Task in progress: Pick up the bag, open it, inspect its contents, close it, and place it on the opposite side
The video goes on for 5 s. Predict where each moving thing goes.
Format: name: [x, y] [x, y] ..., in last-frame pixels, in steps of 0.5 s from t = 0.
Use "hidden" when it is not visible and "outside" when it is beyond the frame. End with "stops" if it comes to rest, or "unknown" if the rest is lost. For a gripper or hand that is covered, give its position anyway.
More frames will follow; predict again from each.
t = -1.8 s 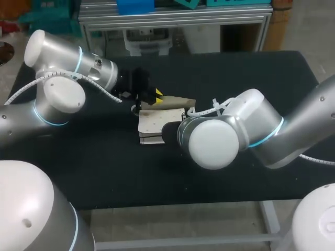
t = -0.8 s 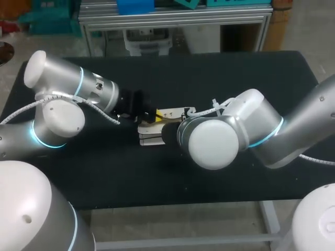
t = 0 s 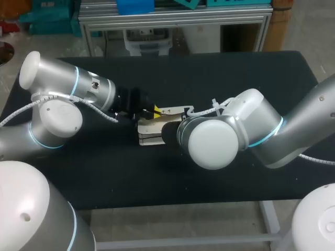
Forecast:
robot's left gripper: [157, 113] [155, 118] [159, 118] [156, 120] [158, 116] [157, 117] [155, 119] [150, 109] [147, 100] [142, 98] [142, 100]
robot's right gripper: [185, 127] [185, 127] [185, 127] [185, 127] [185, 127] [185, 127] [185, 127] [184, 127] [180, 123] [194, 107] [196, 98]

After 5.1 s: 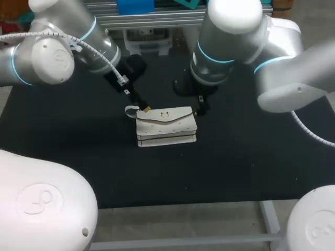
robot's left gripper: [140, 100] [135, 99] [135, 101] [137, 102] [132, 106] [128, 113] [130, 114] [134, 113] [138, 113] [138, 117] [140, 116]
robot's right gripper: [196, 97] [199, 93] [203, 92] [203, 84] [205, 84] [205, 92] [207, 98] [199, 99] [200, 103] [196, 111] [192, 110]

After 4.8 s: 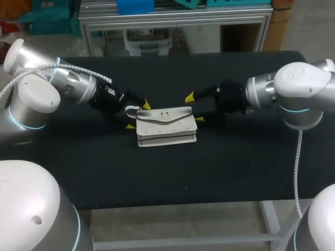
robot's right gripper: [193, 110] [190, 111] [188, 113] [188, 117] [188, 114] [189, 118] [188, 114] [188, 111] [189, 110] [189, 114] [188, 111]

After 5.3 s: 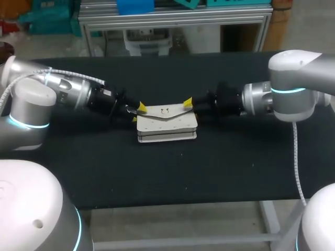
white flap handbag: [166, 122] [166, 124] [166, 125] [167, 124] [162, 120] [147, 112] [132, 104] [116, 96] [97, 87] [96, 86] [75, 78]
robot's left gripper: [142, 113] [141, 115] [139, 119] [140, 126] [136, 119] [135, 116] [114, 104] [91, 93] [74, 85] [72, 84] [49, 70]
robot's right gripper: [189, 109] [190, 111] [193, 111] [206, 108] [219, 105] [222, 102] [244, 97] [263, 83] [274, 74] [273, 72] [284, 69]

